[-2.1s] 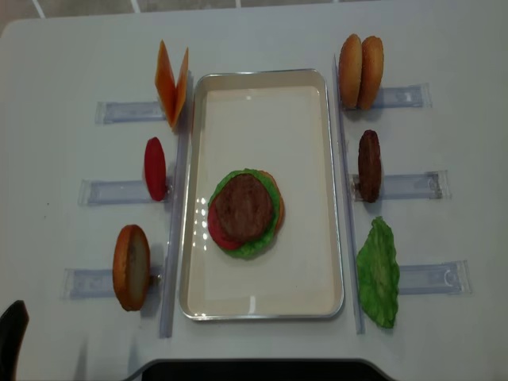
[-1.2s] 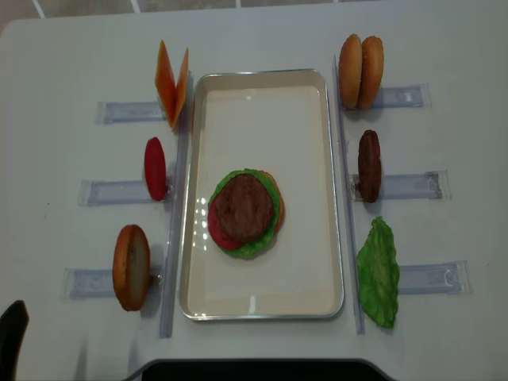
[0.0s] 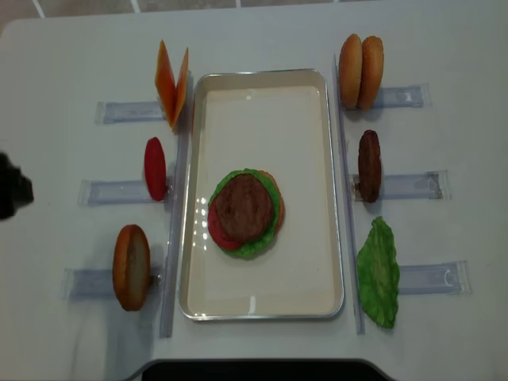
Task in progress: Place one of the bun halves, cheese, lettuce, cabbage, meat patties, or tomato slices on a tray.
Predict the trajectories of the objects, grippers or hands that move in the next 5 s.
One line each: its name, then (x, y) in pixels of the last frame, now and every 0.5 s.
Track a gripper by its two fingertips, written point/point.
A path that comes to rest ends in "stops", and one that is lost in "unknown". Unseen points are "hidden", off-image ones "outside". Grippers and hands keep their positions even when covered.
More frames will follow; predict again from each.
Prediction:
orange cheese slice: (181, 89) (181, 89) (181, 89) (181, 89) (181, 89) (181, 89) (180, 90) (178, 92) (186, 100) (200, 111) (198, 161)
black gripper: (0, 208)/(29, 198) (28, 127)/(64, 118) (65, 65)/(106, 56) (126, 59)/(166, 51) (154, 58)/(193, 47) (163, 68)/(201, 58) (170, 77)/(196, 69) (175, 83)/(186, 81) (183, 92)/(189, 90) (194, 101)/(200, 99) (190, 159)/(196, 156)

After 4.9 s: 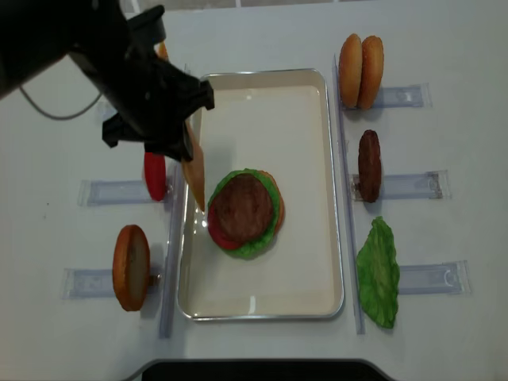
orange cheese slice: (193, 162) (214, 160) (258, 180) (254, 191) (242, 184) (243, 196) (241, 200) (238, 205) (234, 213) stops
black gripper: (185, 160)/(192, 156) (207, 158)/(211, 154) (251, 173)/(252, 170) (248, 186)/(248, 183) (236, 178)/(237, 175) (236, 191)/(237, 188) (236, 193)/(235, 193) (232, 185)/(228, 193) (224, 173)/(216, 183) (184, 158)/(185, 164) (93, 136)/(115, 136)

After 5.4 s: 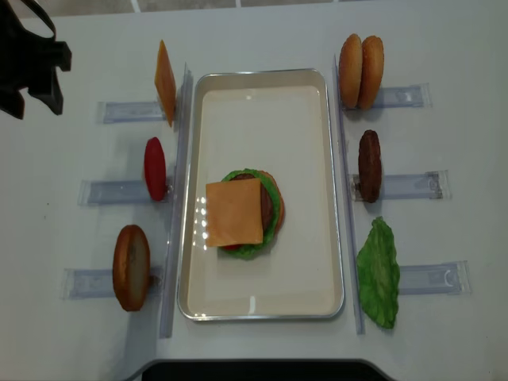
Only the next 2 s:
black gripper: (20, 118)/(60, 113) (1, 250)/(31, 244) (0, 306)/(29, 295) (0, 310)/(7, 303) (0, 310)/(6, 303)

